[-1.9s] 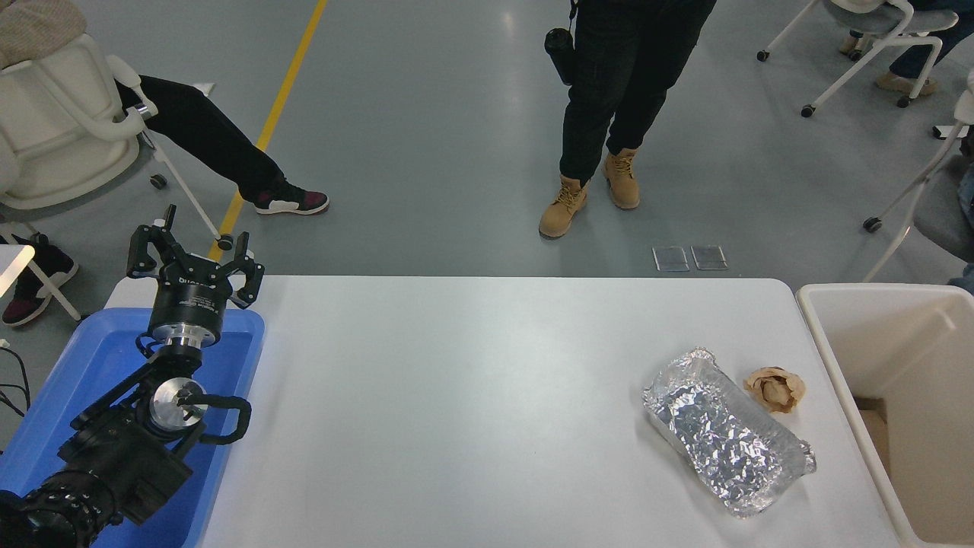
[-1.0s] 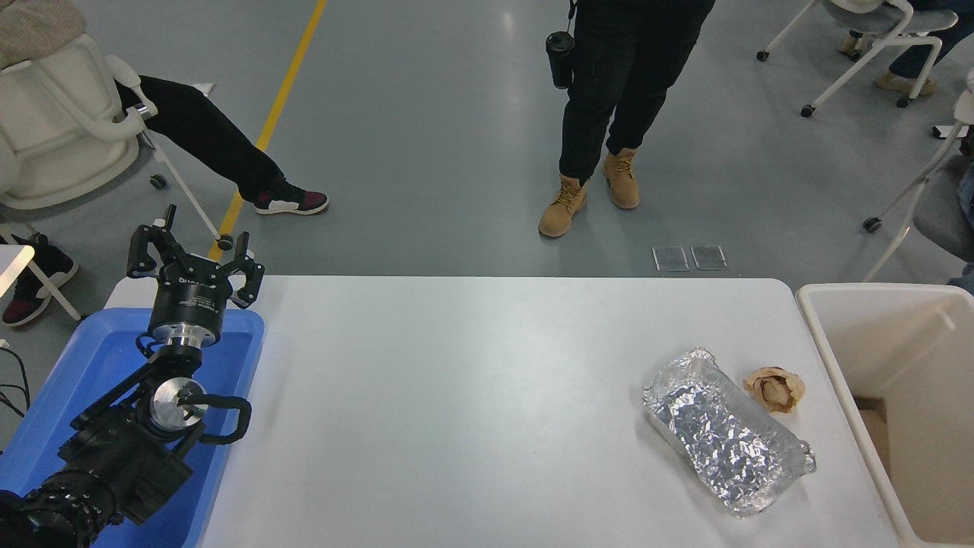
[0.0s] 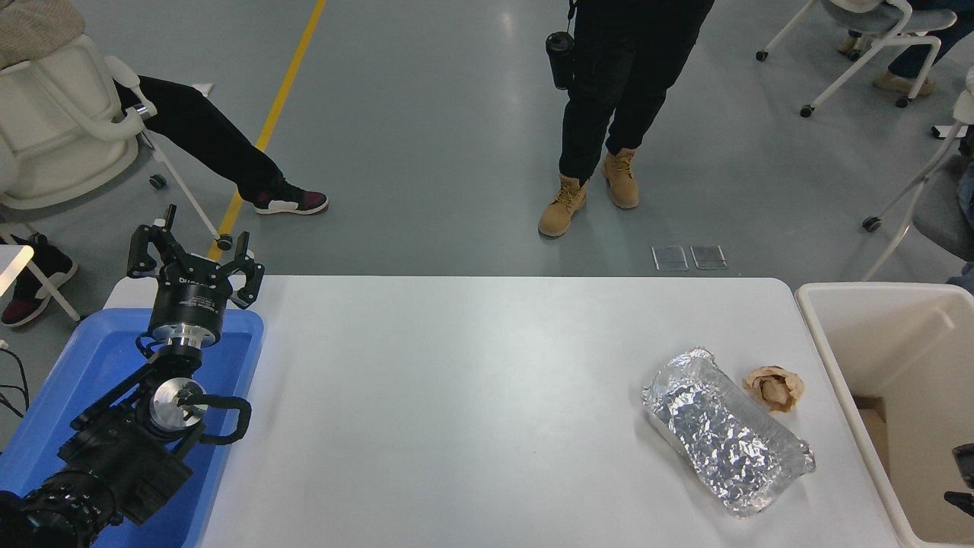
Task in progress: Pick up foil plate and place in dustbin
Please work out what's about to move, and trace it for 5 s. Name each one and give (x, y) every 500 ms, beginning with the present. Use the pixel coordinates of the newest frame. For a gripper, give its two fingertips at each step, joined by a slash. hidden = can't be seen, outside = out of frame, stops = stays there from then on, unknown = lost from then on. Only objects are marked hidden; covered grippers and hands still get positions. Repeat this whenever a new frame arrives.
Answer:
robot's right gripper: outside (956, 319)/(956, 319) (867, 278)/(928, 315) (822, 275)/(884, 314) (771, 280)/(842, 317) (731, 254)/(811, 286) (677, 260)/(765, 274) (666, 280)/(754, 287) (757, 324)/(836, 345) (806, 388)/(879, 420) (788, 444)/(853, 491)

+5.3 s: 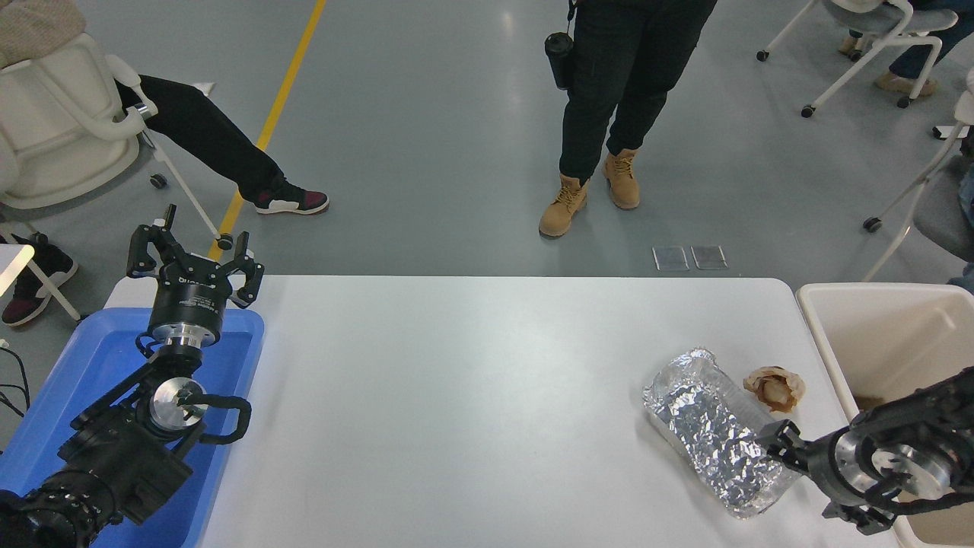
aluminum foil plate: (727, 431) (727, 431) (724, 433) (720, 414) (720, 359) (744, 248) (789, 171) (868, 151) (961, 188) (972, 266) (972, 344)
robot's right gripper: (771, 460)/(828, 510) (782, 475)/(812, 505) (789, 484)/(789, 484) (781, 481)/(781, 481) (795, 408)/(795, 408) (838, 268)/(838, 268) (880, 193)/(880, 193) (969, 181)/(969, 181) outside outside outside

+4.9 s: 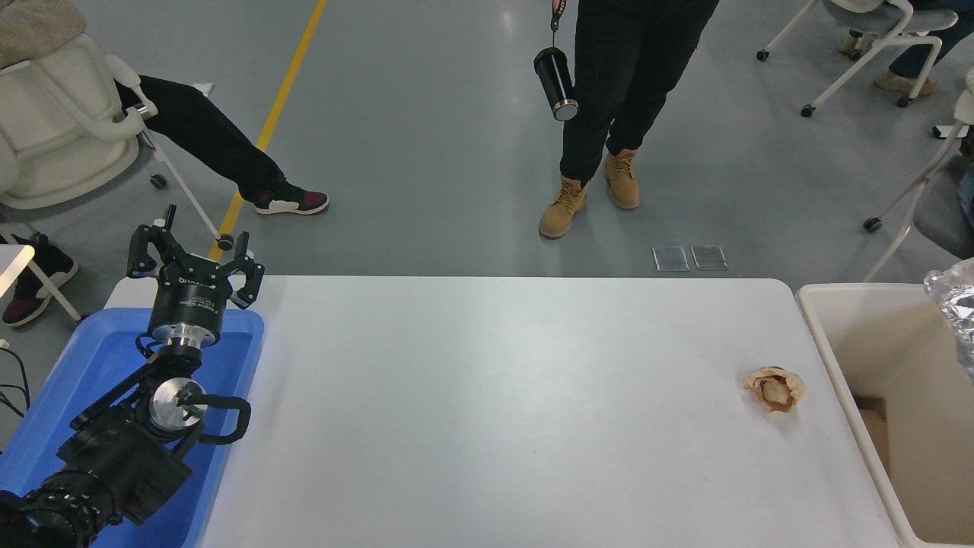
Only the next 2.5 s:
aluminum foil plate: (972, 335) (972, 380) hidden hidden hidden hidden
robot's right gripper: outside outside outside outside (834, 155)/(889, 198) (719, 195)/(789, 231)

